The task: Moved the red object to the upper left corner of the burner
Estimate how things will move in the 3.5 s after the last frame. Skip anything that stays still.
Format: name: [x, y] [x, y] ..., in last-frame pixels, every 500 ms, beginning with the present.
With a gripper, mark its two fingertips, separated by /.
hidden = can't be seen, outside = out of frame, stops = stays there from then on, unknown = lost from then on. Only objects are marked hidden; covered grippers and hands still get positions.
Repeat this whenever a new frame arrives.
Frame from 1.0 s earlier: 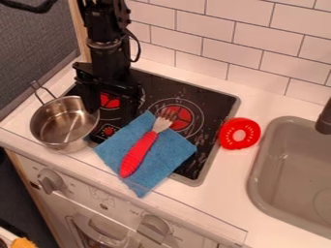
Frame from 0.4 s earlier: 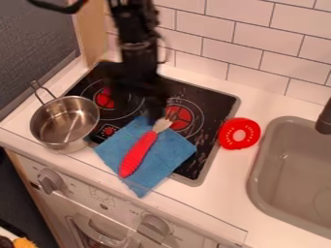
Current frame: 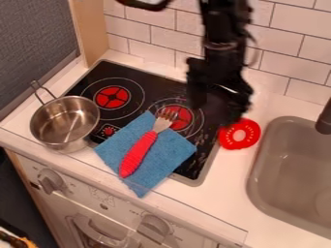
red toy tomato half: [239, 134] [239, 133] [238, 133] [226, 116] [147, 81] [103, 69] [107, 78] [109, 81]
black robot gripper: [195, 108]/[229, 126] [219, 121]/[248, 140] [217, 133]/[236, 149] [204, 116]/[224, 130] [127, 81]/[148, 93] [84, 73]/[105, 80] [89, 83]/[111, 87] [83, 77]/[112, 82]

